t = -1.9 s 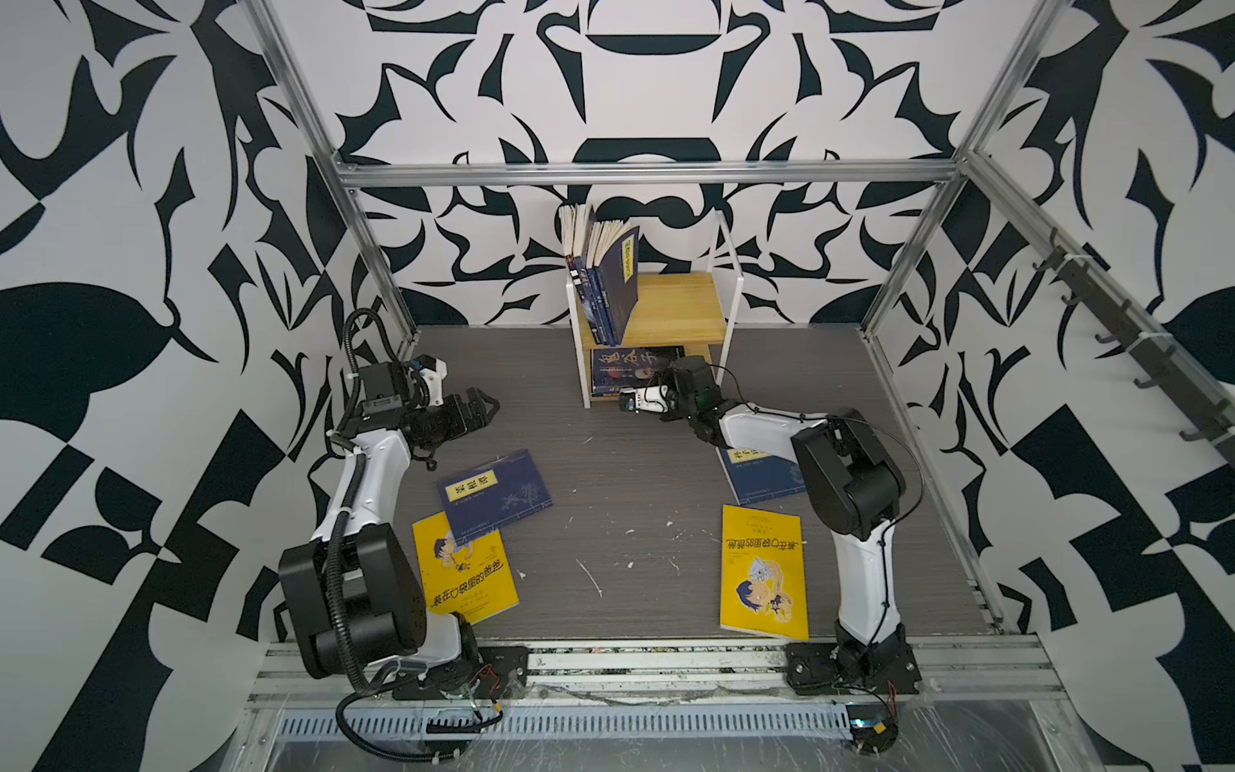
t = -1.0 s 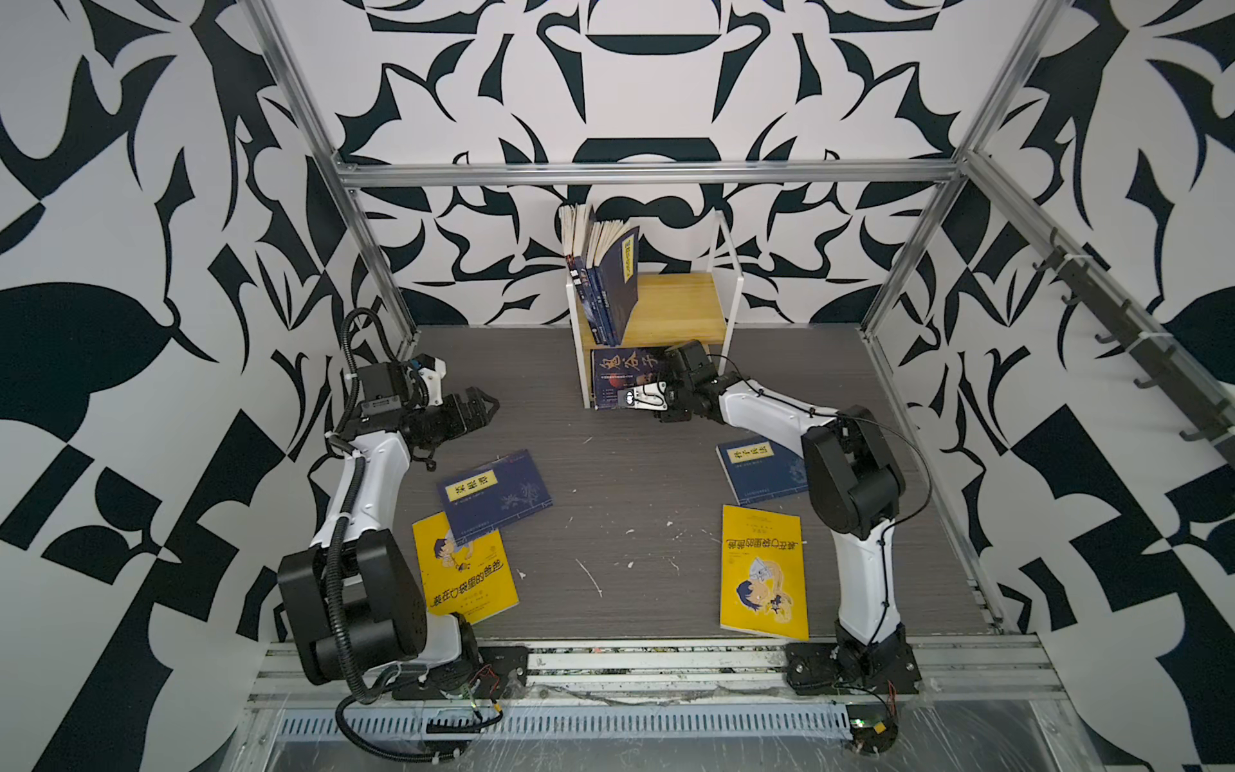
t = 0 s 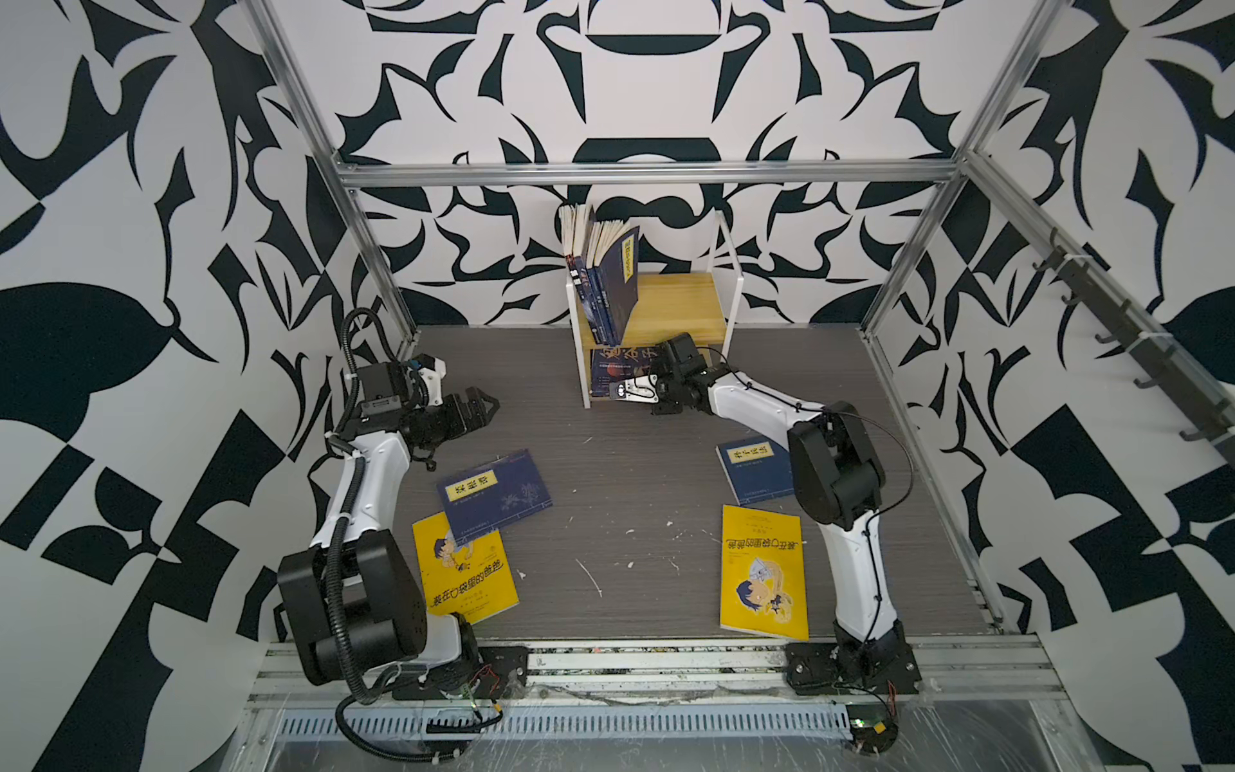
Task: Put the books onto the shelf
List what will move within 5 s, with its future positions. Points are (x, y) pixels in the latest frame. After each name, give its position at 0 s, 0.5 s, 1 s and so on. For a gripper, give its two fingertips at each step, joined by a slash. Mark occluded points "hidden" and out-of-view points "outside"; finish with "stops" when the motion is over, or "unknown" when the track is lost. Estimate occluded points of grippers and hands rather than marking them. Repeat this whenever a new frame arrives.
blue book with yellow label: (494, 496) (494, 496) (494, 496) (494, 496) (494, 496) (494, 496) (494, 496) (494, 496) (494, 496) (502, 490) (528, 476)
robot's left gripper: (458, 422)/(496, 404) (458, 422)/(496, 404) (458, 422)/(496, 404) (458, 422)/(496, 404) (458, 422)/(496, 404) (458, 422)/(497, 407) (419, 446)/(465, 430) (415, 476)/(458, 456) (416, 492)/(455, 478) (445, 495)/(470, 484) (470, 487)/(496, 477)
robot's right gripper: (645, 392)/(645, 386) (658, 404)/(657, 389) (664, 395)/(664, 384) (663, 388)/(663, 377) (651, 387)/(651, 369) (629, 399)/(629, 377) (614, 440)/(614, 412) (552, 508)/(549, 478) (533, 529)/(529, 499) (509, 519)/(508, 491) (513, 483)/(513, 482)

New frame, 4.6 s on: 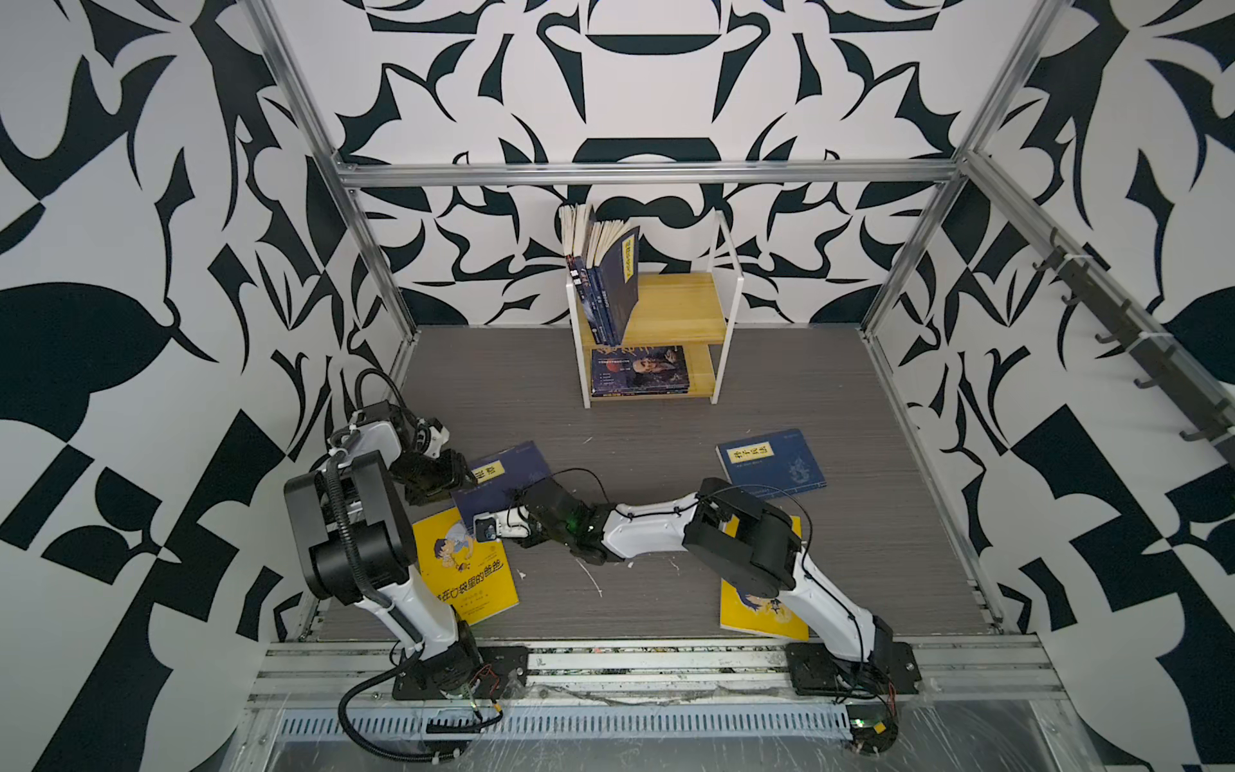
blue book with yellow label: (504, 488) (535, 473) (561, 452) (580, 394) (622, 329) (664, 283) (653, 278) (644, 279) (636, 282) stops
robot's left gripper: (453, 493)/(477, 483) (468, 484)/(497, 472) (454, 456)/(495, 440) (441, 453)/(481, 435) (425, 438)/(467, 421) stops
robot's right gripper: (507, 514)/(506, 490) (520, 482)/(520, 481) (559, 460)/(559, 459) (580, 408)/(580, 407) (644, 334)/(646, 334) (682, 290)/(683, 290) (660, 281)/(662, 281) (644, 282)/(645, 282) (637, 287)/(638, 287) (629, 289)/(632, 288) (610, 314)/(621, 310)

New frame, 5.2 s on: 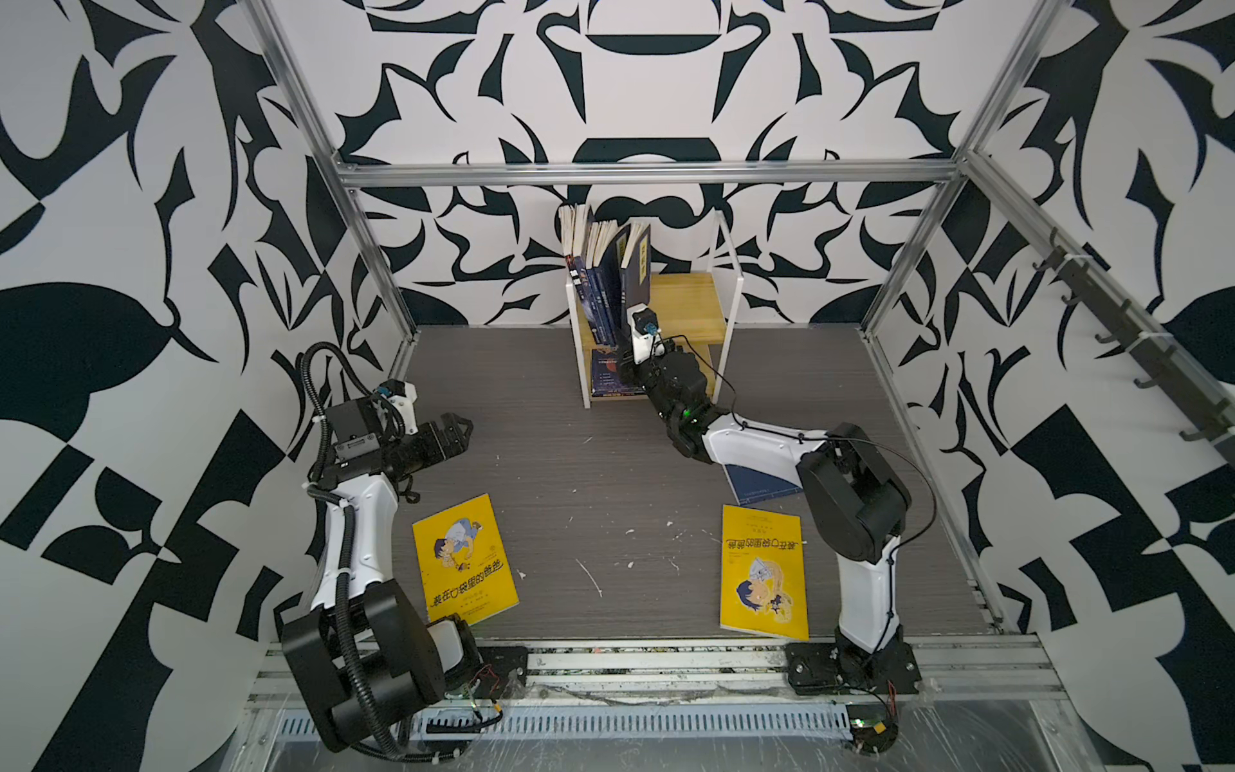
robot's left gripper: (427, 442)/(470, 425) (428, 443)/(470, 425) (428, 443)/(470, 424) (427, 440)/(469, 421) (434, 442)/(474, 422) (423, 449)/(467, 427) (413, 455)/(457, 430) (382, 472)/(427, 440) (389, 519)/(426, 477) (428, 530)/(457, 488) (465, 499)/(497, 465)
robot's right gripper: (613, 328)/(627, 322) (629, 346)/(642, 339) (667, 296)/(668, 296) (645, 277)/(646, 277) (623, 254)/(624, 254) (621, 265)/(621, 265) (645, 266)/(646, 266) (647, 316)/(655, 313) (567, 458)/(585, 430) (541, 526)/(552, 495) (534, 554)/(543, 523)

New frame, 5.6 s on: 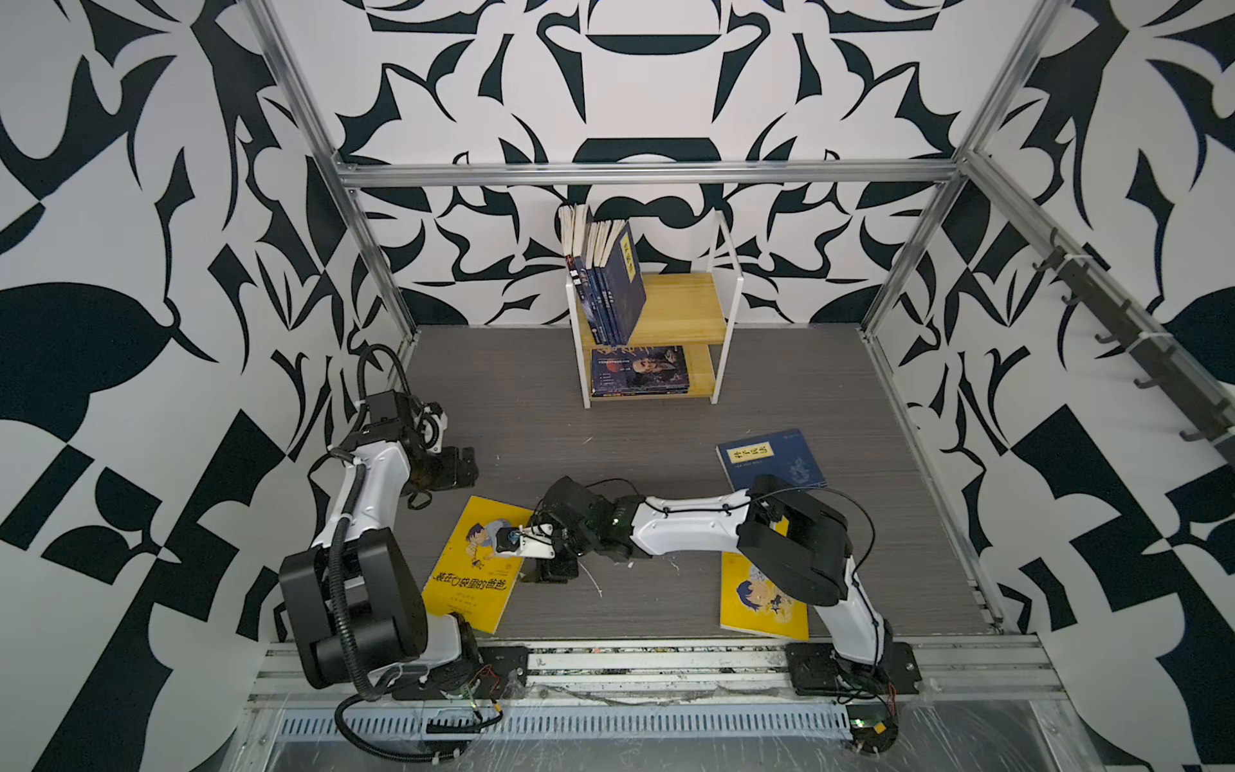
yellow cartoon book: (479, 564) (476, 558) (475, 553) (475, 550) (477, 551) (480, 553) (484, 552) (484, 523) (490, 498) (492, 494) (526, 496)
robot's left gripper: (426, 481)/(476, 475) (443, 524)/(480, 524) (469, 517)/(501, 517) (475, 489)/(510, 487) (423, 514)/(467, 516) (471, 508)/(505, 509) (458, 498)/(498, 502) (364, 528)/(419, 533) (418, 488)/(463, 500) (447, 468)/(480, 476) (490, 505)/(521, 509)
robot's right gripper: (523, 579)/(521, 543) (517, 585)/(512, 549) (515, 541)/(519, 506) (557, 485)/(571, 456) (506, 560)/(509, 523) (492, 587)/(489, 548) (497, 601)/(492, 565) (501, 558)/(504, 529) (528, 511)/(538, 486) (545, 504)/(557, 489) (563, 477)/(570, 473)

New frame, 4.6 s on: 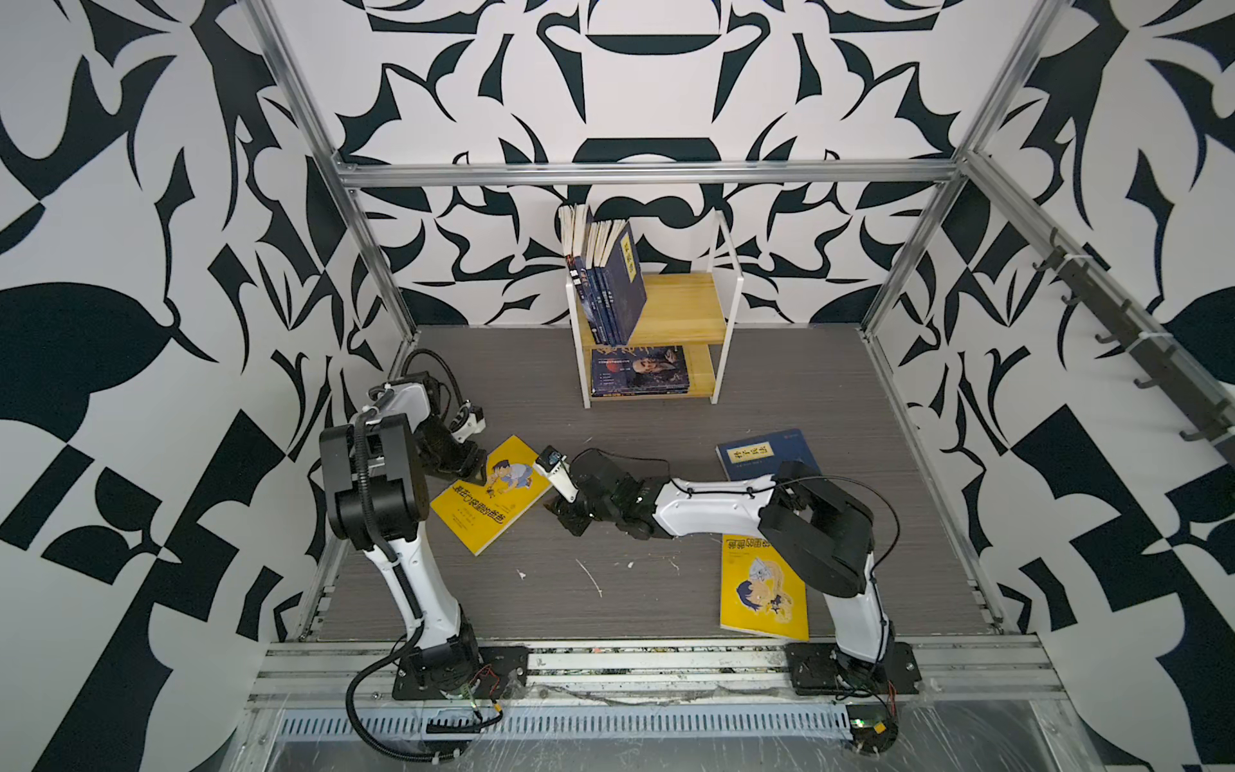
yellow cartoon book: (492, 494) (530, 495) (547, 491) (558, 488) (560, 488) (576, 465) (594, 468) (603, 464) (606, 462) (611, 463) (623, 442)
robot's left gripper: (453, 478)/(485, 484) (500, 507)/(531, 511) (527, 478)/(563, 482) (525, 416)/(556, 426) (547, 442)/(571, 452) (544, 442)/(560, 448) (561, 474)/(565, 474) (570, 467)/(573, 466) (577, 469)/(580, 467) (568, 471)/(584, 461) (496, 446)/(534, 435)
robot's right gripper: (547, 505)/(558, 491) (567, 468)/(574, 464) (597, 454)/(607, 446) (551, 557)/(554, 547) (579, 541)/(581, 536) (620, 502)/(622, 499) (652, 475)/(657, 470) (635, 505)/(644, 475) (617, 501)/(623, 469) (618, 466)/(619, 462) (637, 452)/(637, 448)

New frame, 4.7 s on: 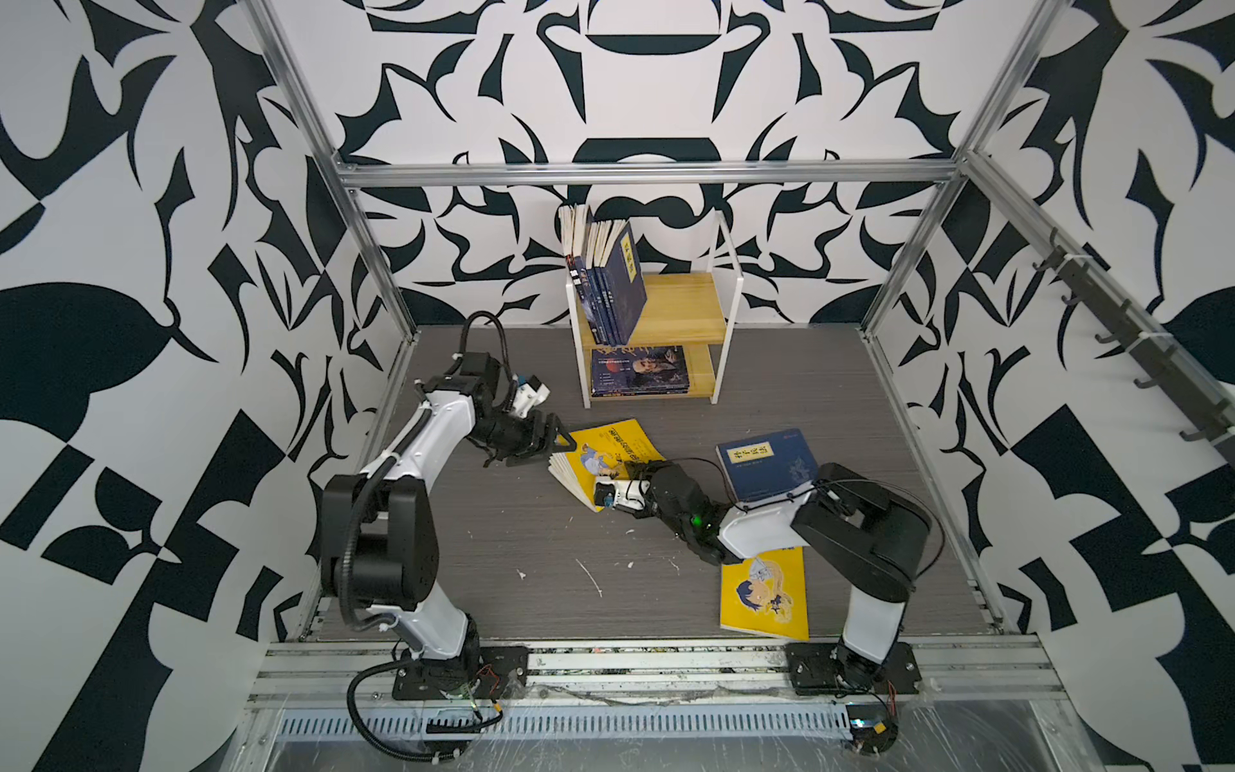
yellow cartoon book: (614, 463) (629, 428) (647, 391) (651, 373) stops
robot's left gripper: (547, 457)/(574, 448) (481, 451)/(522, 438) (455, 451)/(497, 435) stops
robot's right gripper: (626, 467)/(627, 463) (648, 432)/(648, 428) (667, 394)/(668, 391) (660, 374)/(661, 371) (653, 385)/(657, 370) (649, 385)/(650, 382) (642, 381)/(642, 378) (644, 405)/(644, 385) (633, 405)/(633, 383) (630, 407)/(631, 392) (633, 391)/(635, 380)

